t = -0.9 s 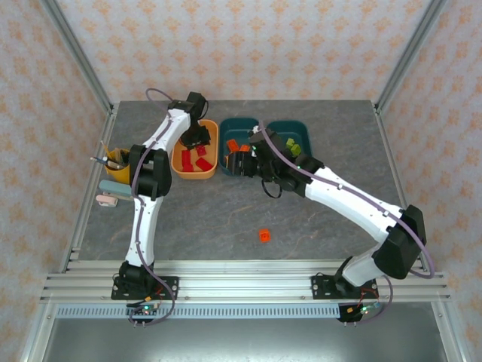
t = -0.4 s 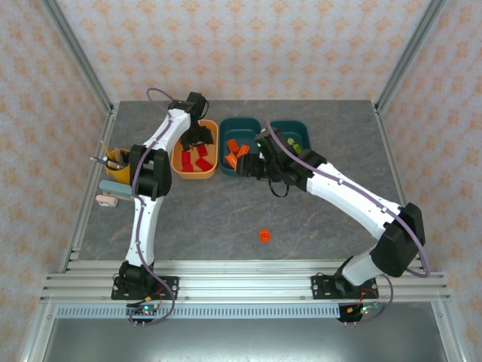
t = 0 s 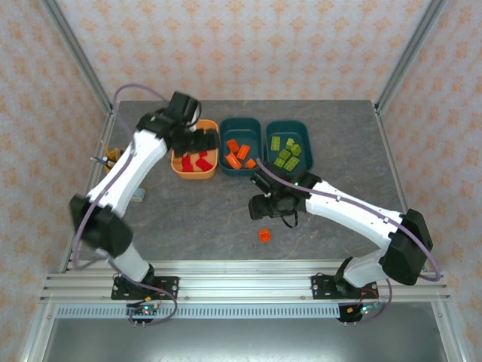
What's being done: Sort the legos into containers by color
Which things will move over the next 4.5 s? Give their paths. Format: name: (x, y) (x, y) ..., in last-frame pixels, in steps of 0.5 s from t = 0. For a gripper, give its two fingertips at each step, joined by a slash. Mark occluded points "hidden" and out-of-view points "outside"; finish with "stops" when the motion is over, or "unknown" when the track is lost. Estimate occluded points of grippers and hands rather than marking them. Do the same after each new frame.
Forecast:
small orange square lego brick: (264, 235) (264, 235) (266, 236) hidden hidden hidden (242, 137) stops
robot's left gripper: (191, 150)/(214, 144) (179, 224)/(204, 216) (176, 234)/(198, 223) (183, 219)/(204, 207) (186, 164)/(206, 147) (186, 157)/(206, 140) (186, 157)/(207, 141) (164, 178)/(188, 166) (120, 199)/(150, 186) (132, 188)/(159, 183)
robot's right gripper: (256, 211)/(275, 208) (258, 232)/(275, 229) (261, 237)/(270, 236) (242, 188)/(251, 187) (235, 138)/(243, 139) (240, 140)/(247, 140) (234, 137)/(247, 138) (253, 131)/(281, 133) (323, 176)/(352, 184) (322, 169)/(349, 175)

